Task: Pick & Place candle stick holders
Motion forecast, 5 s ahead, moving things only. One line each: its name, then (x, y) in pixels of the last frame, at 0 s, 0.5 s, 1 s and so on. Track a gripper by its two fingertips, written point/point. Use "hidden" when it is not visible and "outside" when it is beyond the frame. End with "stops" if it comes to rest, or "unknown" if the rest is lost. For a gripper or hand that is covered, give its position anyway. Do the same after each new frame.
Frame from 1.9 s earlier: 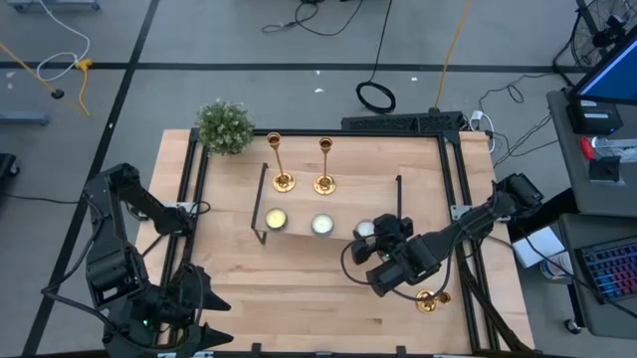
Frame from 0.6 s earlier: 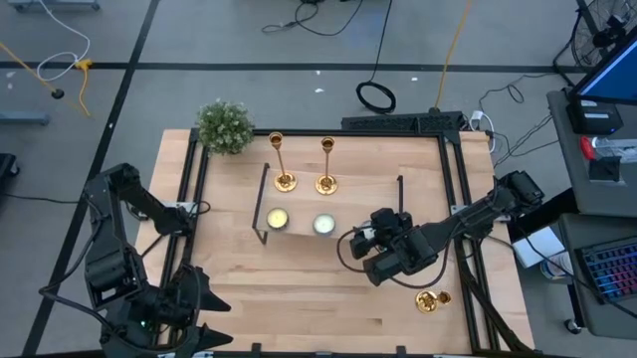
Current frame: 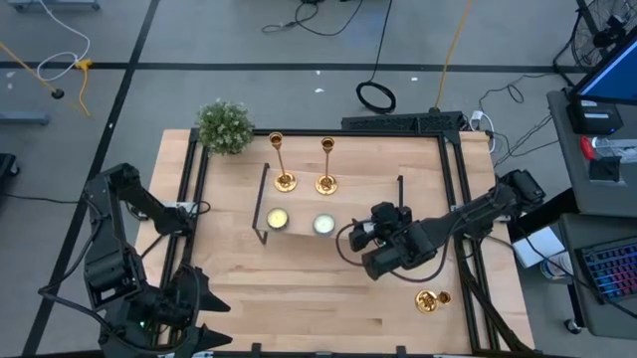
robot's left gripper: (232, 312)/(233, 342) (232, 311)/(233, 342) (237, 306)/(239, 336) (249, 299)/(254, 328) (259, 293)/(265, 322) (262, 288)/(269, 318) (264, 288)/(271, 317) (269, 285)/(277, 314) stops
robot's right gripper: (354, 217)/(375, 208) (352, 195)/(370, 184) (350, 252)/(351, 238) (363, 278)/(364, 269) (373, 267)/(374, 264) (367, 265)/(367, 265) (361, 257)/(361, 257) (364, 252)/(364, 252) (367, 246)/(367, 246) (369, 242)/(369, 242) (358, 227)/(358, 227)

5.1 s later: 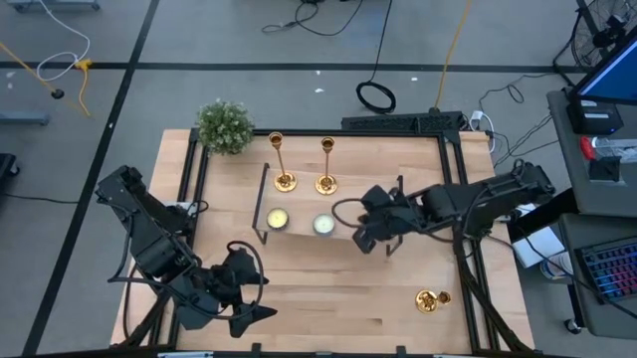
robot's right gripper: (358, 220)/(358, 220) (361, 210)/(361, 210) (364, 213)/(364, 213) (359, 218)/(359, 218) (358, 214)/(358, 214) (358, 201)/(358, 201) (377, 246)/(377, 246) (374, 255)/(374, 255) (380, 249)/(380, 249) stops

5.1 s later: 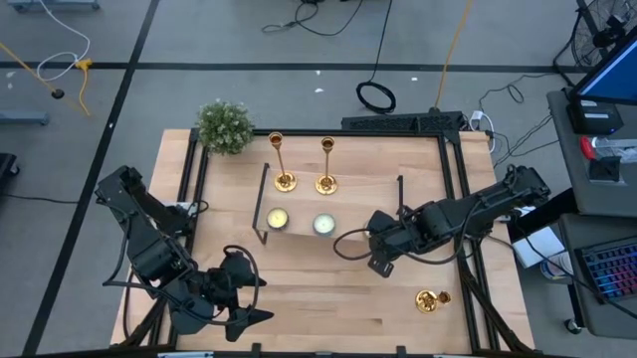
robot's left gripper: (268, 285)/(275, 315) (268, 285)/(275, 315) (268, 285)/(275, 315) (267, 286)/(274, 316) (267, 286)/(274, 317) (266, 288)/(272, 320) (256, 306)/(252, 342) (246, 308)/(244, 344) (246, 318)/(244, 353) (251, 313)/(251, 347) (255, 315)/(261, 342)
robot's right gripper: (379, 244)/(379, 244) (359, 262)/(359, 262) (369, 251)/(369, 251) (371, 242)/(371, 242) (364, 245)/(364, 245) (340, 279)/(340, 279) (377, 337)/(377, 334) (419, 309)/(433, 299) (449, 302)/(466, 297) (398, 276)/(407, 268) (386, 277)/(393, 269)

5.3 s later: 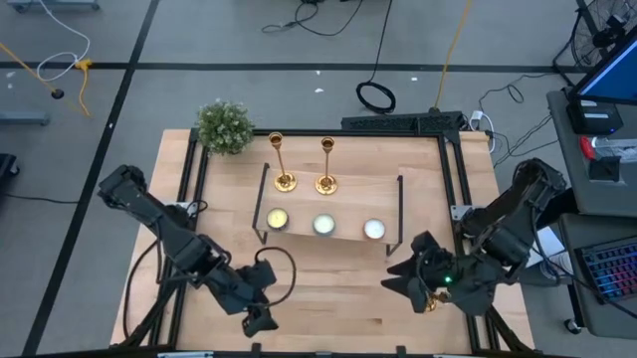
robot's left gripper: (268, 305)/(276, 330) (285, 302)/(294, 323) (297, 298)/(305, 317) (305, 284)/(316, 299) (315, 283)/(320, 303) (309, 297)/(310, 320) (308, 302)/(308, 326) stops
robot's right gripper: (382, 282)/(387, 271) (381, 295)/(382, 280) (376, 282)/(373, 265) (383, 333)/(382, 317) outside outside (431, 323)/(444, 316) (423, 316)/(434, 311) (424, 306)/(435, 302) (427, 302)/(428, 302) (426, 302)/(426, 302)

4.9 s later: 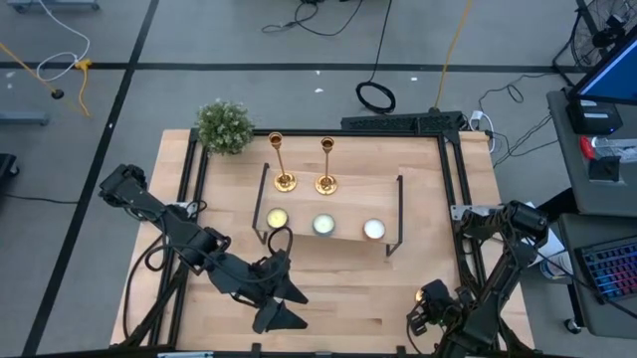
robot's left gripper: (309, 303)/(308, 326) (309, 302)/(308, 326) (309, 302)/(308, 327) (309, 302)/(307, 327) (307, 305)/(305, 330) (309, 303)/(306, 329) (331, 280)/(316, 308) (332, 239)/(321, 266) (340, 239)/(330, 268) (344, 235)/(334, 262) (342, 231)/(336, 255)
robot's right gripper: (427, 302)/(427, 302) (427, 302)/(427, 302) (423, 318)/(423, 318) (426, 354)/(430, 351) outside/(419, 356) (419, 280)/(419, 279) (426, 249)/(425, 248) (444, 241)/(443, 239) (450, 234)/(449, 233) (448, 218)/(447, 216) (492, 195)/(491, 193)

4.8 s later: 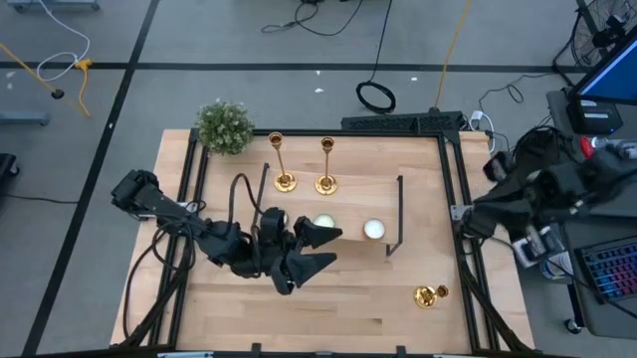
robot's left gripper: (342, 232)/(335, 256) (346, 232)/(342, 253) (348, 235)/(346, 249) (347, 231)/(346, 244) (347, 233)/(348, 245) (347, 234)/(348, 247) (347, 234)/(348, 246) (344, 243)/(344, 255) (341, 248)/(341, 260) (340, 250)/(340, 262) (338, 253)/(337, 265)
robot's right gripper: (470, 204)/(469, 202) (510, 186)/(509, 184) (519, 189)/(517, 187) (505, 224)/(503, 223) (496, 262)/(494, 260) (504, 249)/(504, 249) (469, 256)/(469, 256) (466, 276)/(466, 276) (461, 274)/(461, 274) (440, 270)/(440, 270) (433, 263)/(433, 263)

